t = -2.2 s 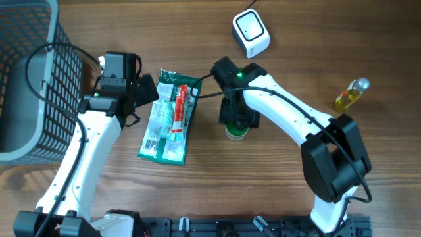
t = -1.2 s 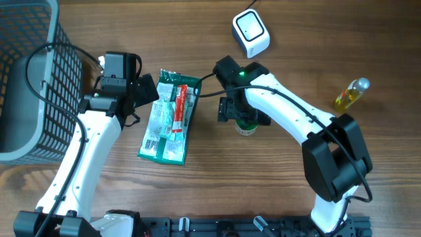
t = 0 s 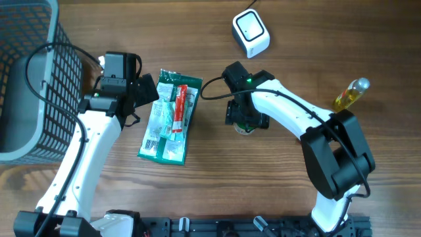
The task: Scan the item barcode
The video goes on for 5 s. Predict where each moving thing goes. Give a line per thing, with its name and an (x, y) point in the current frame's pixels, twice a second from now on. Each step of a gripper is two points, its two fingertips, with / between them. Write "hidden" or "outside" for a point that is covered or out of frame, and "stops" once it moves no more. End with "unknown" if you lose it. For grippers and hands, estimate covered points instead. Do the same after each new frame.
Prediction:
green-lidded jar: (246, 122) (249, 117) (246, 125) (242, 132) (240, 132) (240, 131) (240, 131) (245, 128) (252, 123) (254, 120) (256, 116)
robot's right gripper: (234, 122)/(257, 125) (238, 124)/(256, 127) (233, 124)/(248, 134) (231, 126)/(246, 139) (230, 125)/(246, 138) (230, 124)/(245, 137) (230, 124)/(245, 137) (234, 122)/(250, 134) (242, 119)/(260, 128) (242, 118)/(260, 128) (248, 110)/(266, 117)

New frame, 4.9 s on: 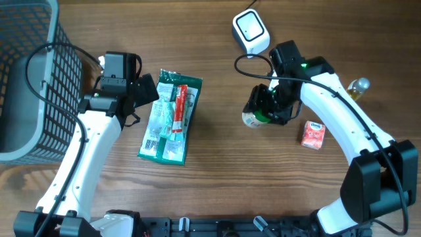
green-lidded jar: (256, 116) hidden hidden hidden hidden hidden (274, 112) (278, 112) (290, 118) (298, 123) (307, 129)
small pink box: (313, 135) (313, 135) (313, 135) (313, 135) hidden hidden (313, 135) (313, 135) (314, 135) (318, 138) (322, 141)
robot's right gripper: (246, 111)/(264, 119) (275, 33)/(298, 35) (261, 3)/(281, 4) (247, 14)/(266, 11) (263, 5)/(285, 1) (264, 95)/(284, 96) (257, 107)/(287, 109) (251, 82)/(254, 82) (278, 117)/(279, 117) (279, 98)/(281, 98) (291, 119)/(291, 119)

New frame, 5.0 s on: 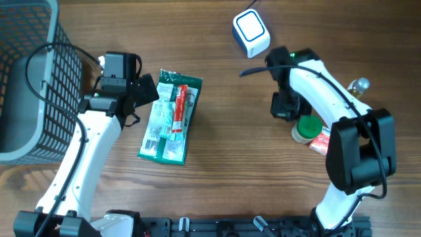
robot's left gripper: (117, 98)/(149, 86) (117, 98)/(149, 86) (117, 98)/(149, 86) (117, 98)/(149, 86) (117, 98)/(149, 86) (112, 88)/(144, 76) (145, 101)/(146, 101) (167, 112)/(167, 112) (167, 120)/(167, 119) (162, 118)/(164, 117) (145, 111)/(148, 110)
robot's right gripper: (291, 119)/(291, 119) (244, 102)/(248, 103) (205, 106)/(234, 107) (204, 112)/(233, 114) (207, 121)/(233, 122) (207, 119)/(234, 121) (207, 119)/(233, 121) (207, 119)/(233, 121) (207, 119)/(233, 121) (208, 120)/(226, 122) (175, 124)/(187, 123)

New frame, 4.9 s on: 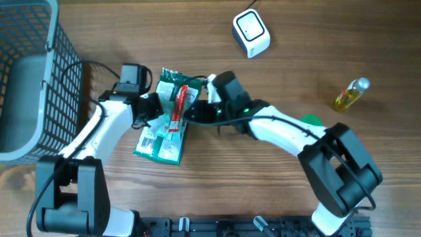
red stick sachet: (178, 108) (178, 108) (178, 108) (178, 108) (178, 108) (177, 108) (210, 116) (204, 112) (198, 111) (190, 118) (179, 128)
robot's left gripper: (152, 112)/(154, 111) (126, 118)/(152, 103) stops
robot's right gripper: (183, 117)/(194, 117) (172, 127)/(185, 125) (175, 125)/(186, 123) (174, 110)/(183, 109) (173, 122)/(180, 122) (178, 123)/(178, 123) (216, 131)/(216, 131) (214, 129)/(214, 128) (207, 123)/(207, 123) (198, 128)/(199, 128) (190, 143)/(190, 142)

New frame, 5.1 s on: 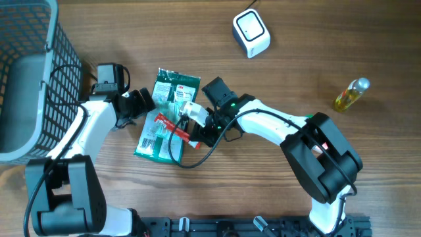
red stick sachet: (177, 130) (184, 143) (188, 149) (188, 148) (188, 147) (192, 143) (203, 134) (211, 119) (219, 102) (227, 95) (245, 83)
robot's right gripper: (190, 139)/(190, 139) (189, 142)/(195, 128) (199, 153)/(207, 141) (202, 163)/(209, 152) (203, 160)/(208, 154) (206, 136)/(206, 136) (209, 132)/(210, 132) (209, 146)/(220, 137) (215, 139)/(215, 139) (227, 115)/(228, 115) (232, 112)/(232, 112)

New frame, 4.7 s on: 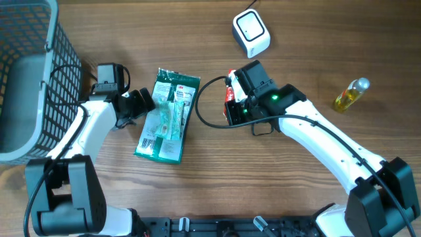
red stick sachet: (230, 94) (255, 76) (249, 47) hidden hidden hidden (277, 118) (277, 118) (279, 118) stops
robot's left gripper: (126, 118)/(151, 103) (126, 118)/(151, 103) (126, 118)/(151, 103) (126, 118)/(151, 103) (126, 118)/(151, 103) (126, 118)/(152, 103) (126, 118)/(151, 103) (126, 118)/(151, 103) (126, 118)/(151, 103) (144, 108)/(154, 102) (160, 118)/(166, 115)
robot's right gripper: (229, 114)/(229, 114) (251, 94)/(252, 94) (249, 57)/(249, 57) (245, 55)/(245, 55) (252, 66)/(252, 65) (276, 111)/(277, 111) (270, 122)/(281, 122) (247, 112)/(248, 112) (270, 125)/(270, 125) (232, 97)/(242, 100) (186, 111)/(195, 110)

